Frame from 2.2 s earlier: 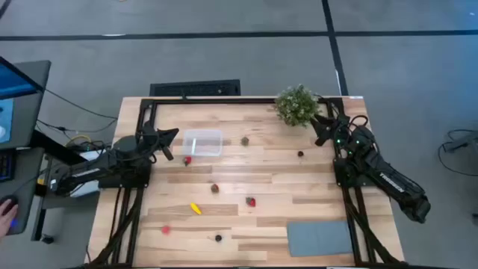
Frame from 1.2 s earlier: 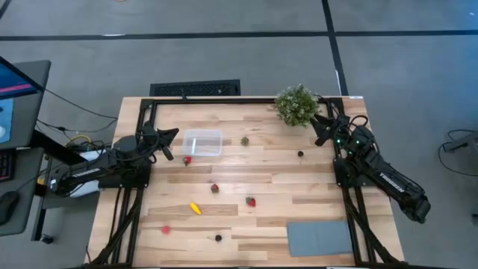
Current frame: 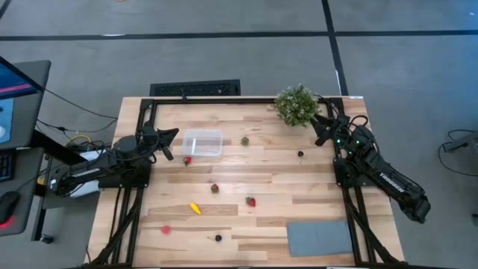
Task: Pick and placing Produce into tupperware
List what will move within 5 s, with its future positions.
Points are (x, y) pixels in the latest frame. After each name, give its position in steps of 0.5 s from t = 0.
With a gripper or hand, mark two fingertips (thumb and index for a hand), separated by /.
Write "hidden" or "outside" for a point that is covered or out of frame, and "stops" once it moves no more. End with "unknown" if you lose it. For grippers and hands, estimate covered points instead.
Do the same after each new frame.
robot's right gripper: (310, 119)/(314, 115) (310, 118)/(314, 114) (310, 118)/(314, 115) (310, 118)/(314, 115) (310, 123)/(312, 117) (317, 137)/(325, 133) (307, 148)/(316, 143) (297, 153)/(306, 146) (296, 156)/(305, 150) stops

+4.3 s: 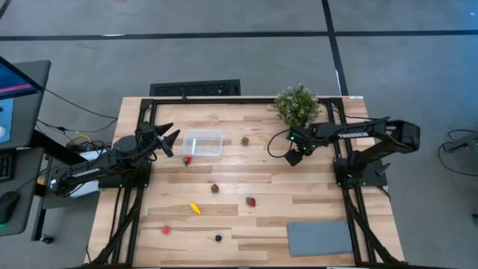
robot's right gripper: (293, 158)/(302, 151) (294, 159)/(303, 153) (297, 157)/(303, 153) (298, 157)/(303, 154) (298, 157)/(303, 154) (298, 157)/(303, 154) (291, 153)/(296, 150) (255, 132)/(257, 127) (223, 123)/(225, 117) (206, 141)/(208, 136) (209, 150)/(211, 145)

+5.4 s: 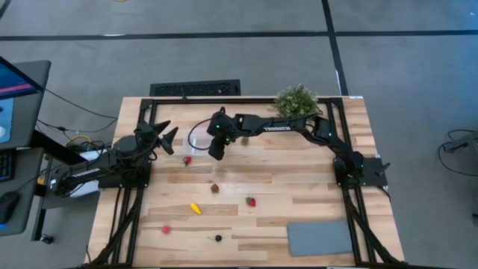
robot's right gripper: (209, 148)/(212, 143) (209, 147)/(212, 140) (222, 138)/(223, 128) (243, 129)/(244, 120) (252, 141)/(252, 134) (248, 147)/(248, 140) (244, 147)/(244, 137) (243, 142)/(243, 131) (244, 144)/(245, 134) (242, 146)/(243, 136) (246, 145)/(247, 135)

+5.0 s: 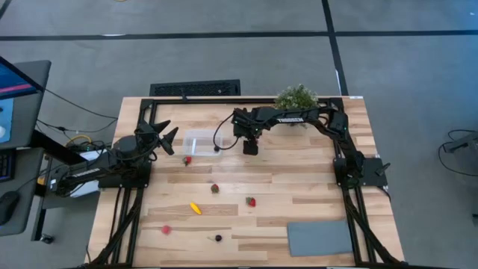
strawberry: (254, 140) hidden hidden hidden (330, 149) stops
hand on the right: outside outside outside outside outside outside outside outside outside (442, 47)/(438, 52) (430, 79)/(426, 81)
robot's right gripper: (246, 145)/(247, 135) (253, 147)/(254, 136) (255, 145)/(256, 135) (255, 143)/(256, 137) (255, 142)/(256, 139) (255, 142)/(255, 139) (255, 142)/(255, 139) (252, 141)/(252, 138) (245, 146)/(245, 142) (242, 152)/(243, 142) (252, 134)/(255, 122)

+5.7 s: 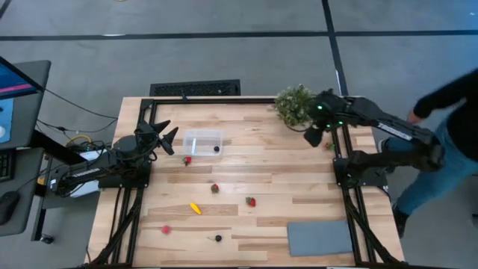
robot's right gripper: (307, 134)/(314, 125) (324, 143)/(335, 138) (322, 136)/(335, 135) (323, 138)/(336, 138) (322, 145)/(334, 146) (320, 143)/(331, 144) (320, 144)/(329, 145) (321, 145)/(328, 146) (318, 146)/(325, 147) (307, 138)/(314, 139) (283, 112)/(288, 111)

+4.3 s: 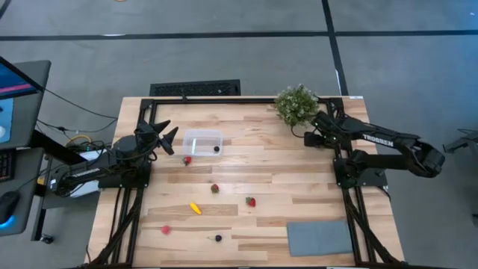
robot's right gripper: (314, 145)/(321, 146) (293, 122)/(299, 122) (262, 110)/(267, 108) (219, 123)/(223, 120) (201, 139)/(204, 135) (203, 147)/(207, 143) (202, 143)/(205, 140) (190, 129)/(192, 126) (206, 108)/(207, 104) (228, 101)/(229, 97) (247, 95)/(249, 91)

